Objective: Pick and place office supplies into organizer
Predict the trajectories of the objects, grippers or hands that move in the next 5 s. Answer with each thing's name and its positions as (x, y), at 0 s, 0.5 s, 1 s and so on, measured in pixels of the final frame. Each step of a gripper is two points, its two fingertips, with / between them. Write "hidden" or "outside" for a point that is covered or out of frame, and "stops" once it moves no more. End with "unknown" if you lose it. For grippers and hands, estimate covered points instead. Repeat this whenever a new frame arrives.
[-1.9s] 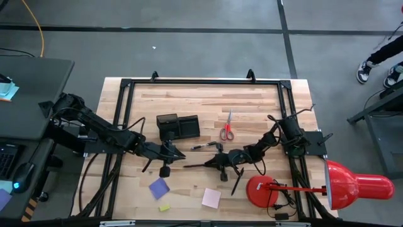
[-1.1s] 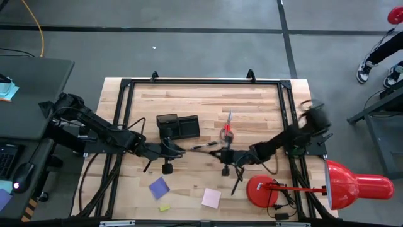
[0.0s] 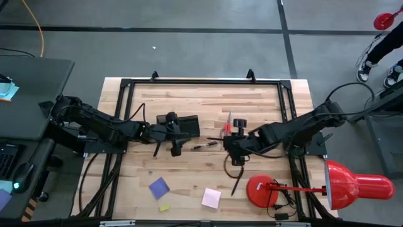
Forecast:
black pen: (222, 140) (212, 138) (205, 141) (202, 143) (200, 143) (198, 139) (196, 138) (194, 142) (195, 143) (198, 142) (199, 143)
robot's left gripper: (190, 127)/(192, 140) (191, 135)/(191, 146) (194, 137)/(194, 148) (194, 140)/(193, 150) (194, 145)/(194, 146) (193, 141)/(193, 142) (192, 139)/(192, 140) (196, 147)/(196, 148) (200, 142)/(200, 143) stops
robot's right gripper: (227, 140)/(227, 140) (217, 139)/(217, 139) (211, 141)/(210, 140) (207, 143)/(207, 143) (207, 144)/(207, 143) (213, 146)/(213, 138) (231, 159)/(233, 150) (231, 149)/(231, 140) (219, 142)/(218, 133) (205, 145)/(204, 134) (206, 147)/(205, 140)

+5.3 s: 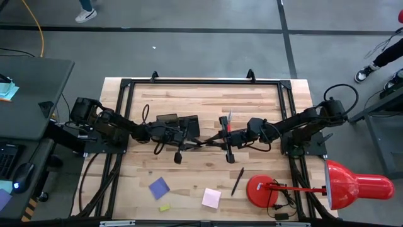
black pen: (200, 143) (202, 142) (206, 134) (190, 119) (183, 118) (177, 117) (171, 117) stops
robot's left gripper: (203, 143)/(203, 144) (200, 133)/(200, 142) (185, 124)/(185, 135) (172, 118)/(172, 129) (169, 118)/(169, 128) (168, 118)/(168, 128) (168, 118)/(168, 128) (168, 118)/(168, 129) (169, 122)/(169, 132) (170, 124)/(170, 133) (173, 126)/(172, 135)
robot's right gripper: (206, 145)/(206, 144) (205, 144)/(204, 142) (204, 137)/(204, 136) (183, 119)/(183, 118) (167, 113)/(166, 112) (165, 111)/(165, 110) (165, 112)/(165, 110) (166, 116)/(165, 110) (169, 123)/(167, 117) (192, 157)/(191, 152) (211, 165)/(211, 158)

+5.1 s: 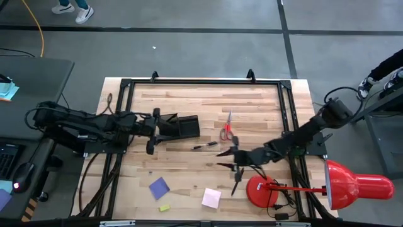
black pen: (237, 182) (237, 182) (237, 182) (237, 182) (237, 182) (237, 182) (236, 180) (232, 177) (228, 169) (224, 160) (215, 156)
robot's left gripper: (177, 129)/(176, 138) (196, 138)/(195, 147) (198, 140)/(196, 149) (198, 140)/(196, 149) (198, 139)/(197, 148) stops
robot's right gripper: (216, 163)/(216, 156) (230, 166)/(229, 160) (241, 177)/(238, 171) (241, 169)/(239, 164) (244, 174)/(241, 168) (244, 175)/(241, 169) (242, 175)/(239, 170) (237, 176)/(235, 172) (232, 168)/(232, 167) (227, 159)/(227, 158) (217, 154)/(217, 154)

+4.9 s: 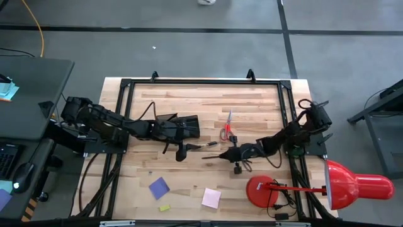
black pen: (217, 157) (207, 153) (199, 150) (198, 149) (198, 148) (198, 147) (197, 147) (193, 151) stops
robot's left gripper: (199, 138)/(199, 146) (196, 139)/(196, 148) (194, 144)/(194, 152) (194, 147)/(194, 151) (194, 147)/(194, 148) (194, 149)/(194, 150) (193, 145)/(193, 146) (190, 154)/(190, 155) (188, 152)/(188, 153) (192, 153)/(192, 154) (192, 152)/(192, 153)
robot's right gripper: (219, 157)/(219, 157) (211, 154)/(211, 153) (205, 150)/(205, 149) (205, 149)/(205, 149) (206, 147)/(206, 146) (205, 148)/(205, 147) (209, 148)/(209, 141) (219, 149)/(220, 143) (227, 156)/(226, 148) (219, 152)/(217, 141) (207, 154)/(204, 142)

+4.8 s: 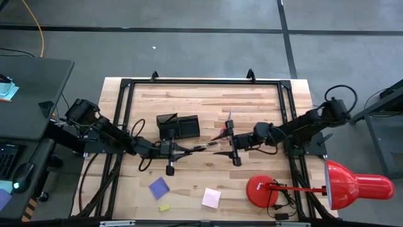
black pen: (192, 151) (193, 151) (193, 152) (193, 152) (194, 152) (194, 150) (195, 145) (196, 138) (194, 128) (186, 120) (175, 116)
robot's left gripper: (192, 152)/(192, 153) (192, 152)/(192, 153) (192, 152)/(192, 153) (192, 152)/(192, 153) (193, 151)/(193, 152) (193, 150)/(193, 152) (190, 140)/(191, 142) (184, 129)/(188, 137) (177, 137)/(181, 149) (164, 141)/(165, 155) (155, 135)/(155, 149)
robot's right gripper: (214, 153)/(211, 141) (203, 156)/(200, 144) (204, 157)/(202, 152) (204, 157)/(203, 152) (200, 157)/(199, 153) (197, 157)/(197, 156) (195, 151)/(195, 150) (194, 144)/(194, 143) (195, 130)/(195, 129) (184, 121)/(184, 121) (172, 113)/(172, 113)

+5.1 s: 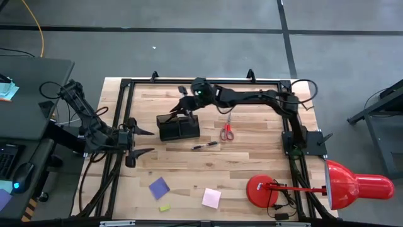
robot's left gripper: (154, 134)/(155, 148) (154, 134)/(154, 148) (157, 137)/(158, 151) (158, 135)/(161, 147) (157, 126)/(162, 138) (163, 113)/(169, 124) (168, 117)/(172, 128) stops
robot's right gripper: (171, 114)/(171, 114) (166, 119)/(165, 117) (179, 135)/(178, 132) (200, 158)/(199, 155) (209, 143)/(209, 140) (222, 131)/(223, 128) (227, 146)/(227, 143) (227, 146)/(227, 140) (223, 145)/(223, 140) (224, 141)/(224, 136) (224, 140)/(224, 135)

